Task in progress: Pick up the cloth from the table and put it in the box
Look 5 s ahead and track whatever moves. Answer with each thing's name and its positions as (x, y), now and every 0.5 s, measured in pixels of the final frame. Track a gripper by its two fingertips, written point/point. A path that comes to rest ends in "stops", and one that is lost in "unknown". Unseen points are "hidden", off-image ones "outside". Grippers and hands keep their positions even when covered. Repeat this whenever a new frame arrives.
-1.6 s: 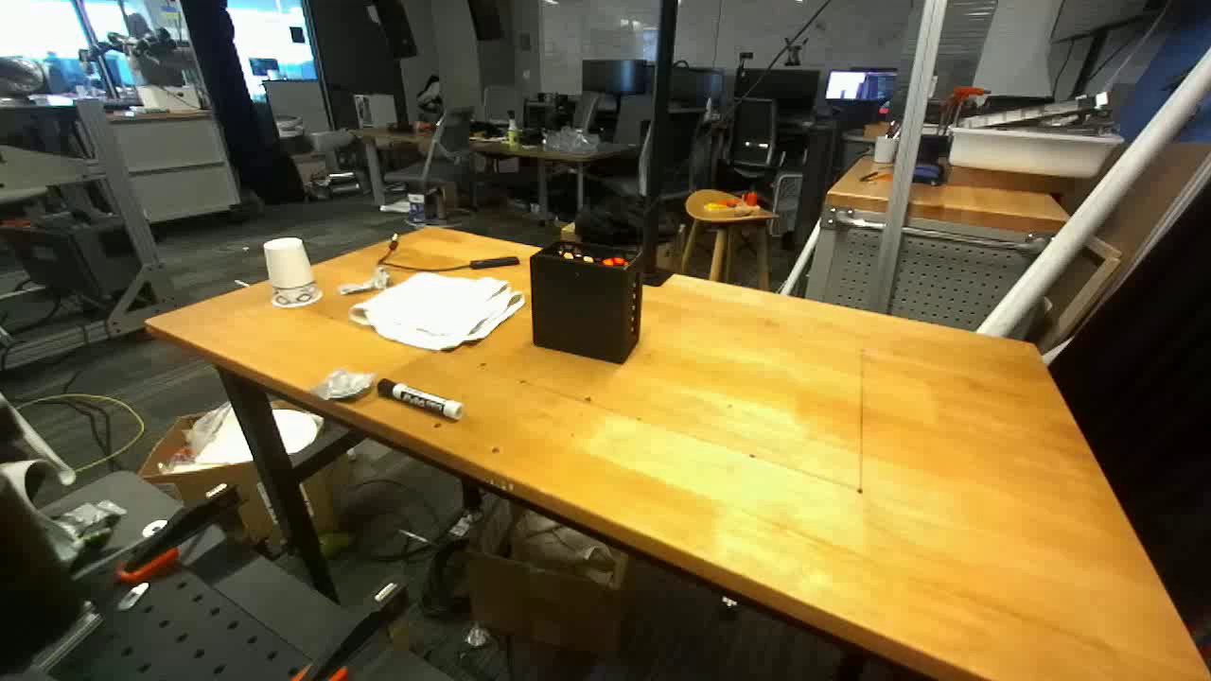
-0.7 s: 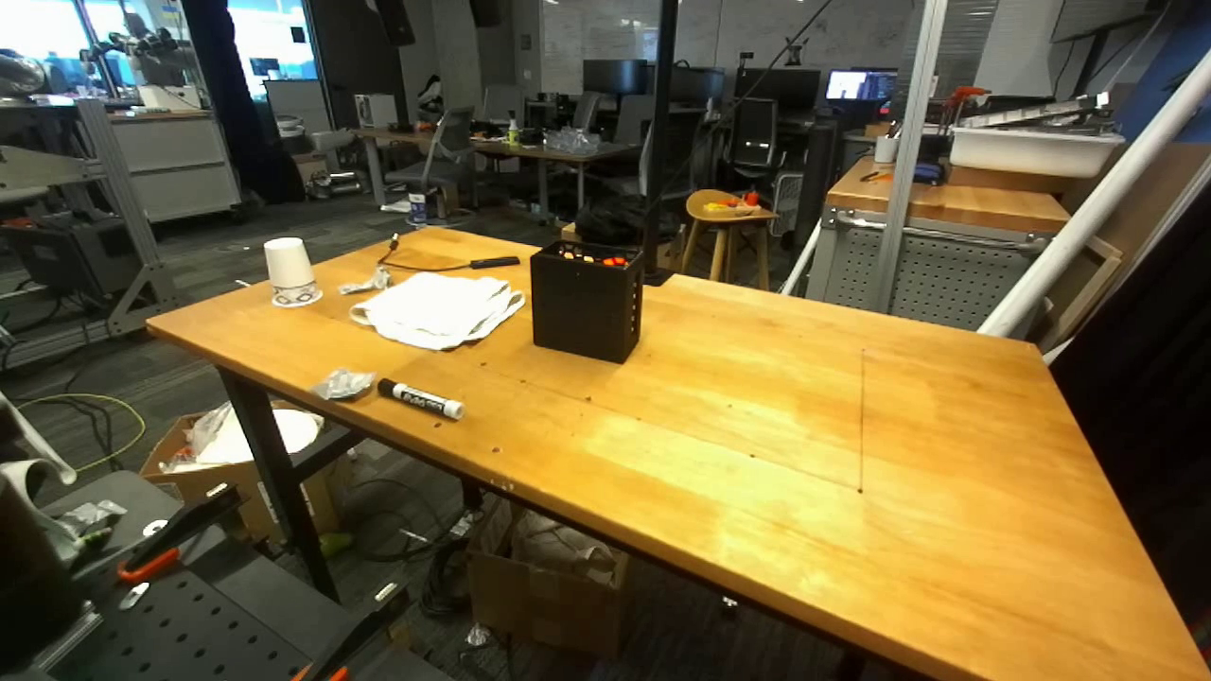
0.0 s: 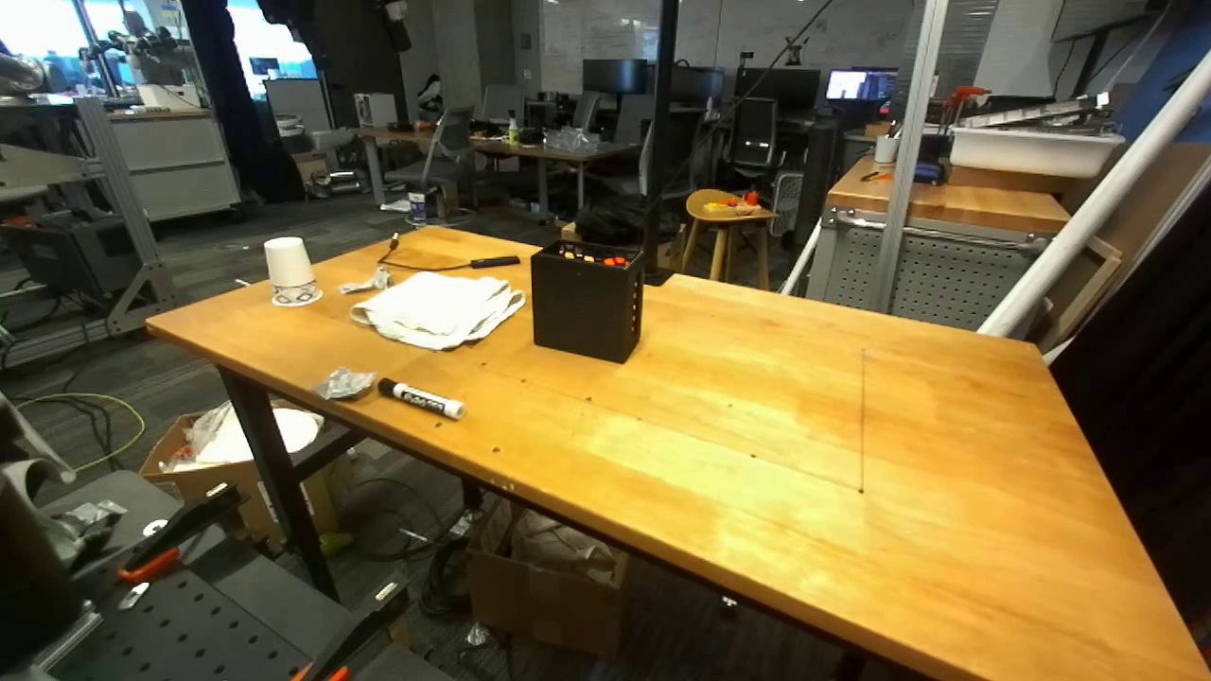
white cloth: (439, 310) (439, 310) (439, 310) (439, 310) (438, 309) (434, 307) (433, 287) (440, 242) (479, 204) (561, 179) (600, 225)
gripper: (406, 49)/(335, 67) (423, 103)/(359, 113) (442, 197)/(384, 203) (457, 274)/(402, 282) (462, 306)/(408, 314) (441, 306)/(412, 309) (428, 305)/(415, 306) (439, 248)/(426, 249) (485, 157)/(471, 160) (576, 143)/(562, 148) (613, 203)/(598, 207)

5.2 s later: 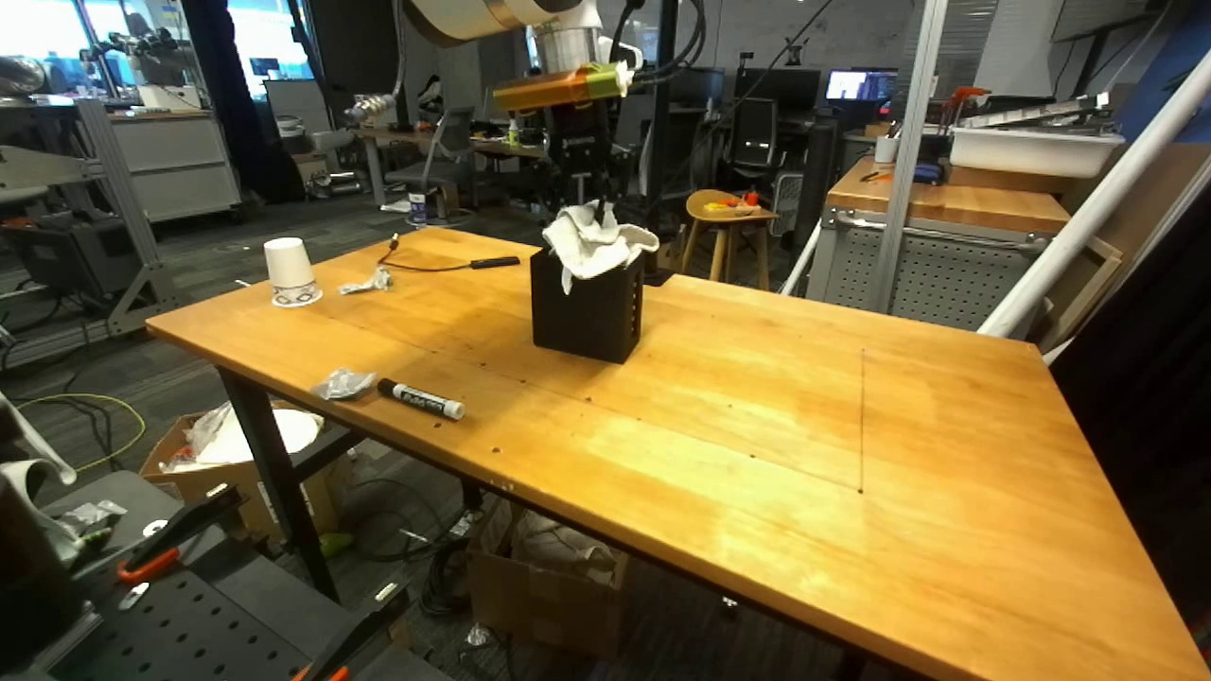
white cloth: (598, 244) (594, 254) (589, 256) (585, 257) (585, 255) (585, 248) (585, 248) (585, 248) (585, 257) (583, 287) (575, 286)
gripper: (602, 233)/(587, 234) (595, 255)/(580, 253) (588, 274)/(574, 272) (583, 283)/(568, 282) (600, 263)/(566, 260) (623, 205)/(563, 205) (601, 215)/(578, 215) (594, 221)/(594, 221) (582, 253)/(581, 253) (580, 296)/(580, 296) (564, 311)/(564, 311)

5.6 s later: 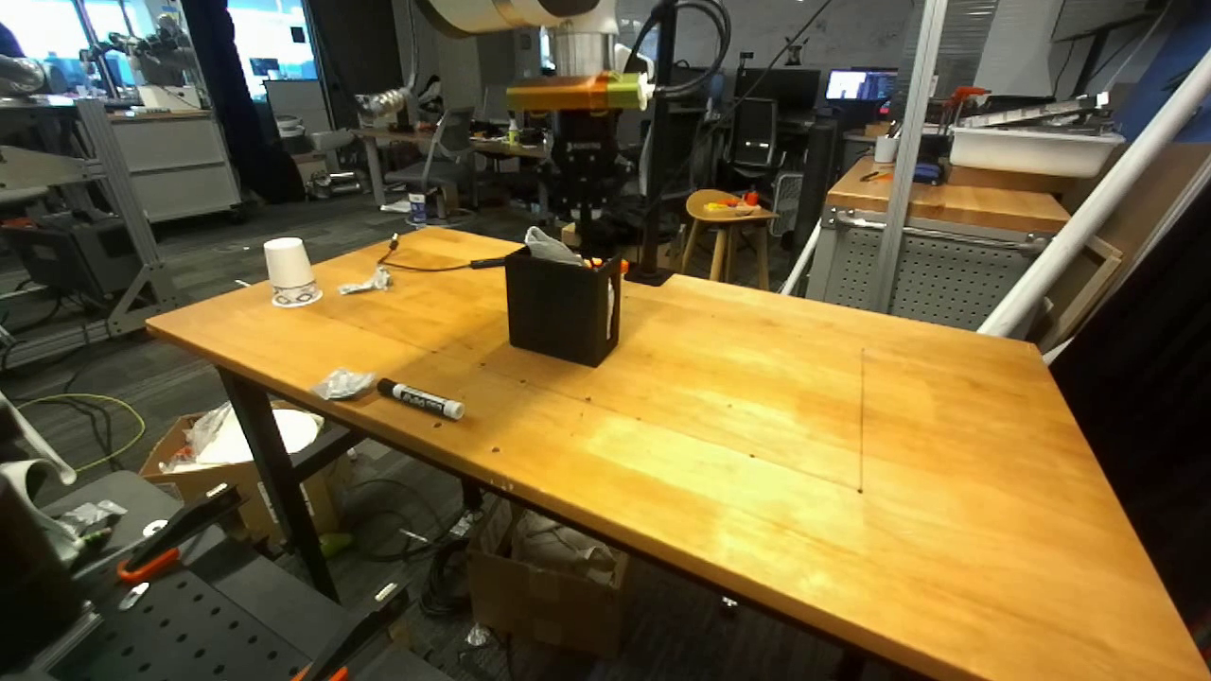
gripper: (591, 239)/(590, 239) (563, 181)/(563, 181) (530, 187)/(529, 187) (535, 221)/(534, 221) (544, 245)/(543, 244) (556, 265)/(555, 265) (563, 272)/(562, 272) (564, 289)/(563, 289) (568, 313)/(567, 313) (558, 311)/(557, 311) (574, 267)/(574, 267)

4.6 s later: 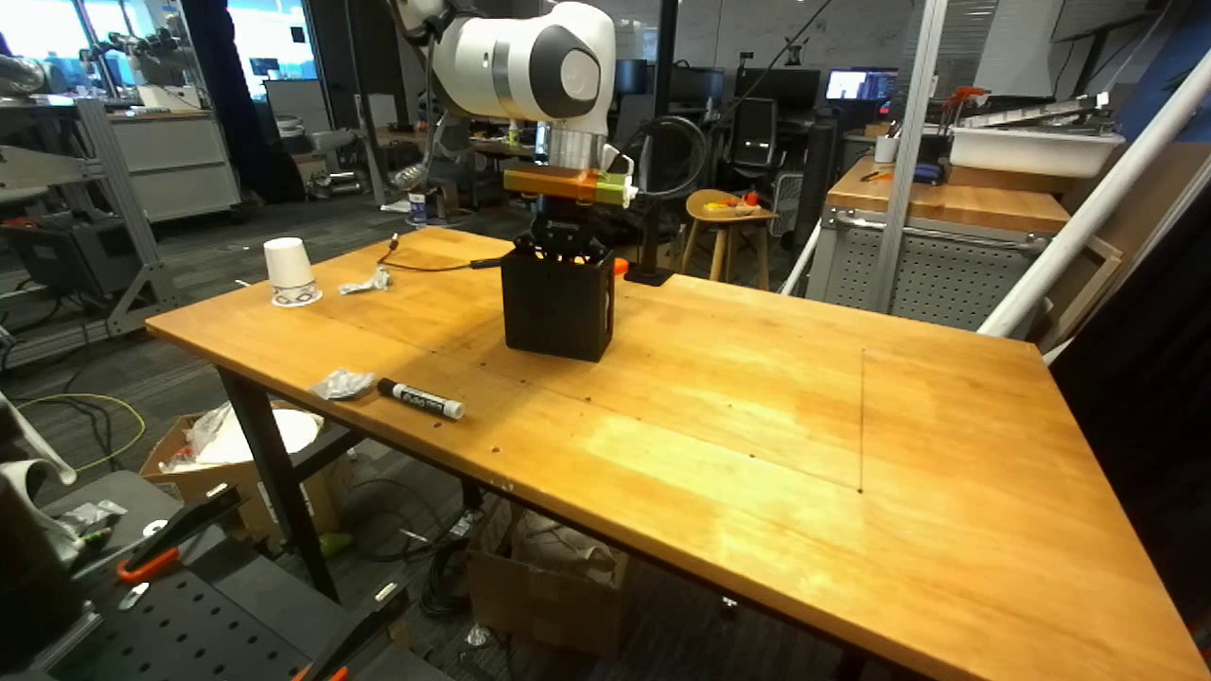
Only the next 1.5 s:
gripper: (557, 309)/(557, 309) (580, 252)/(579, 252) (591, 191)/(579, 192) (594, 180)/(568, 183)

